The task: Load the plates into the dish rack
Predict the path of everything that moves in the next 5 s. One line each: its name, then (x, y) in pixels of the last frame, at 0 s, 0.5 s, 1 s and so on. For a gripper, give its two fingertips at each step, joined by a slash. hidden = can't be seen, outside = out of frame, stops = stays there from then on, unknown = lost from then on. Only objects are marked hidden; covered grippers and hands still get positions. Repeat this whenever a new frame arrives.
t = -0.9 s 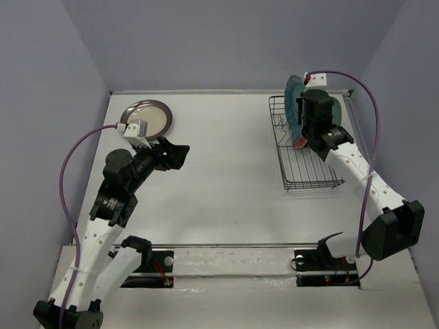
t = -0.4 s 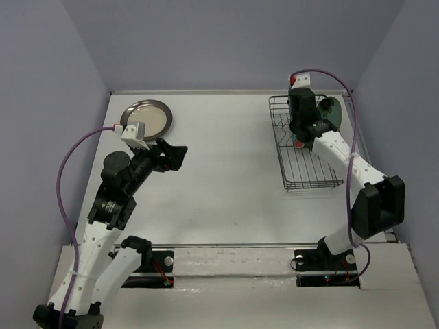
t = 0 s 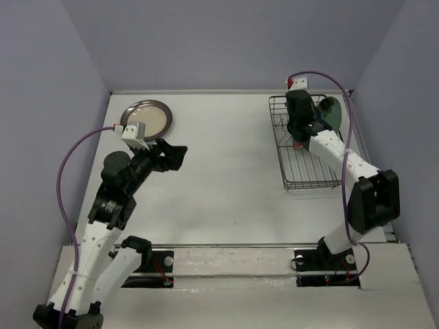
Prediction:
cream plate with metallic rim: (146, 120) (146, 120) (146, 120) (146, 120) (147, 119) (153, 116) (175, 117) (205, 126) (218, 140) (229, 147) (248, 134)
robot's left gripper: (165, 145)/(185, 147) (162, 145)/(183, 144) (155, 149)/(171, 139) (141, 156)/(151, 139) (138, 145)/(143, 129) (142, 131)/(142, 131) (158, 119)/(158, 119) (182, 141)/(182, 141) (199, 151)/(199, 151) (204, 152)/(204, 151) (187, 138)/(203, 138)
robot's right gripper: (305, 114)/(308, 113) (300, 122)/(303, 122) (288, 106)/(311, 107) (263, 132)/(283, 129) (255, 153)/(272, 149) (253, 155)/(269, 152) (252, 141)/(270, 139) (259, 135)/(278, 135) (242, 145)/(257, 142) (248, 144)/(248, 144) (272, 128)/(273, 129)

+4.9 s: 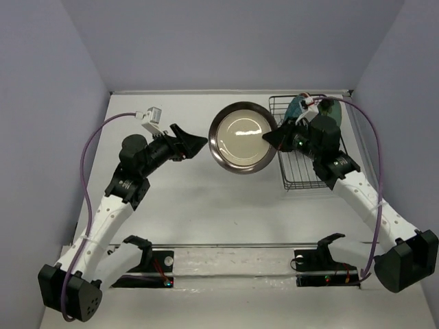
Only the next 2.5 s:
cream plate with metallic rim: (243, 137) (285, 114) (299, 106) (291, 113) (287, 119) (287, 121)
robot's left gripper: (191, 140)/(206, 139) (174, 143)/(195, 146) (177, 146)/(197, 151) (177, 147)/(197, 152) (173, 146)/(194, 150) (171, 146)/(192, 149)
robot's right gripper: (265, 133)/(266, 133) (314, 108)/(315, 108) (317, 96)/(318, 96) (303, 104)/(304, 104) (294, 106)/(302, 105) (285, 100)/(309, 99)

